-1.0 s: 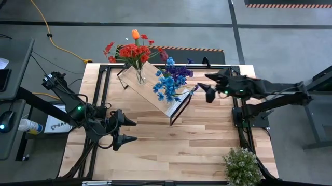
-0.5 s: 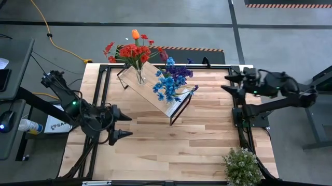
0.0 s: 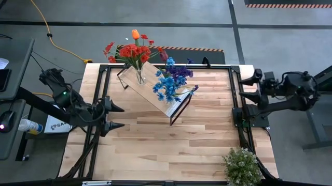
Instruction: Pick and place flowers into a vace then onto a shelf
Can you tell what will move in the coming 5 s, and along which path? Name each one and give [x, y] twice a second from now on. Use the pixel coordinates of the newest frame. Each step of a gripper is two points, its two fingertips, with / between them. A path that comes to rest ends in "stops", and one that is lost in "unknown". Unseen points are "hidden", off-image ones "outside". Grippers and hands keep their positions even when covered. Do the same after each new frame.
robot's left gripper: [124, 111]/[125, 126] [119, 108]/[119, 122] [120, 108]/[120, 119] [125, 111]/[123, 122] [129, 114]/[126, 125] [124, 107]/[120, 118] [125, 105]/[125, 116] [124, 100]/[124, 112] [124, 97]/[124, 109] [128, 96]/[128, 108] [129, 98]/[129, 109]
robot's right gripper: [236, 93]/[235, 82] [246, 96]/[244, 86] [256, 94]/[253, 85] [241, 100]/[240, 91] [233, 102]/[231, 93] [244, 97]/[243, 87] [232, 97]/[232, 88] [228, 97]/[229, 88] [229, 97]/[229, 88] [222, 100]/[222, 91] [213, 104]/[213, 95]

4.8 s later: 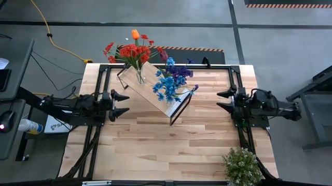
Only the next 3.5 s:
robot's right gripper: [217, 103]/[216, 94] [210, 105]/[210, 97] stops

